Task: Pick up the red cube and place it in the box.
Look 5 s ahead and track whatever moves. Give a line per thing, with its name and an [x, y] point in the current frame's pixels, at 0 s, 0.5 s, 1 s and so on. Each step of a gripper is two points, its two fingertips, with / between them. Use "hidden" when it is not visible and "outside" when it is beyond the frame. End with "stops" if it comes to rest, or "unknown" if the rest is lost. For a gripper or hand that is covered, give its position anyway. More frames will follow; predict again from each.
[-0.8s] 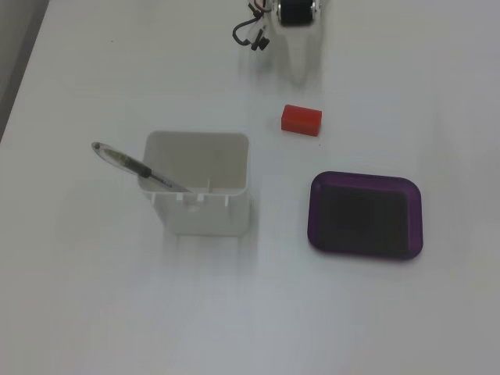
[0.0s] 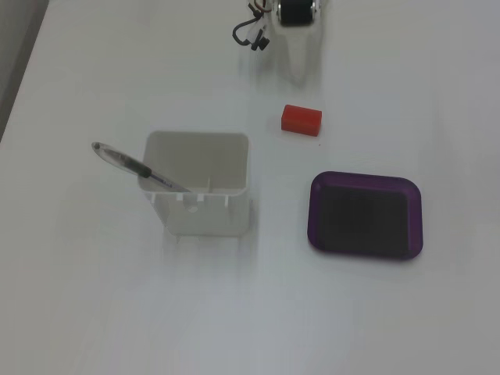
red cube: [302, 120] [302, 120] [302, 120] [302, 120] [302, 120] [302, 119] [302, 117] [304, 112] [323, 121] [340, 149] [354, 174]
gripper: [296, 72]/[296, 72] [297, 74]/[297, 74] [301, 78]/[301, 79] [301, 74]/[301, 81] [304, 99]/[304, 120] [301, 103]/[300, 126] [301, 113]/[299, 135] [302, 109]/[302, 114] [383, 73]/[386, 76] [415, 132]/[418, 136] [358, 169]/[359, 174]

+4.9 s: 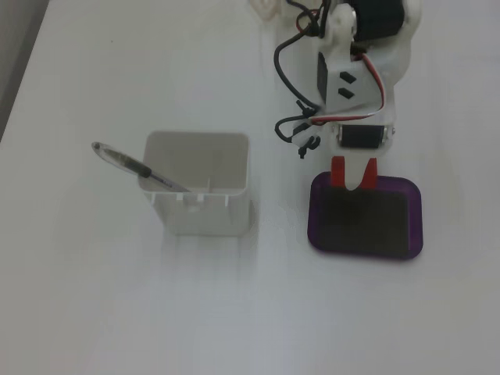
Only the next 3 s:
red cube: [354, 173] [354, 180] [355, 186] [358, 191] [363, 192] [357, 208] [359, 202]
purple tray with black base: [365, 216] [366, 220] [368, 223] stops
gripper: [358, 169]/[358, 174] [357, 170]/[357, 175] [350, 176]/[350, 181] [358, 183]/[358, 189] [363, 187]/[363, 193] [357, 188]/[357, 201] [370, 153]/[371, 165]

